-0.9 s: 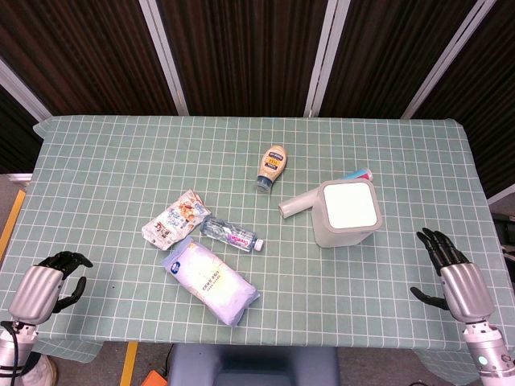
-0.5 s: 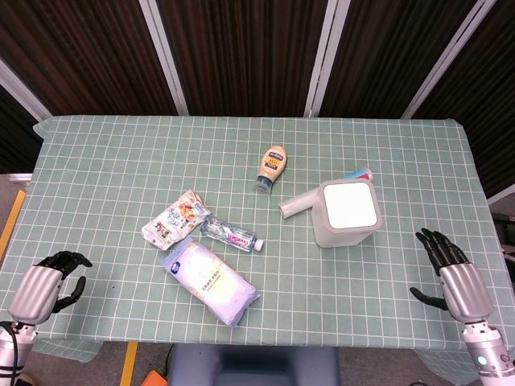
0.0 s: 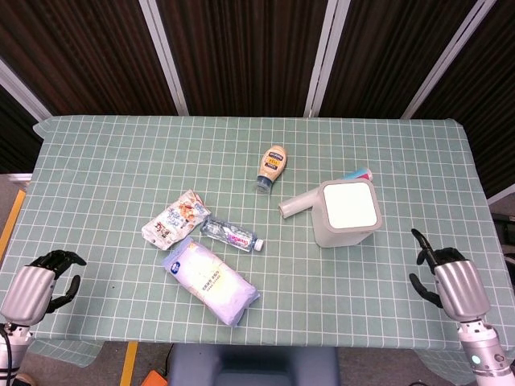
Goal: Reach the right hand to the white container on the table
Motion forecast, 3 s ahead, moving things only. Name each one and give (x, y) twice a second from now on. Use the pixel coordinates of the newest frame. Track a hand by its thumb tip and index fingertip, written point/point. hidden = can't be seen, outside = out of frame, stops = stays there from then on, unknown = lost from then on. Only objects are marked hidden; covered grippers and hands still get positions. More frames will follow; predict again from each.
right robot hand: (410, 275)/(413, 230) (387, 258)/(379, 218) (373, 257)/(362, 218) (368, 257)/(356, 217) (369, 256)/(358, 215) (385, 250)/(380, 208) (423, 242)/(430, 199)

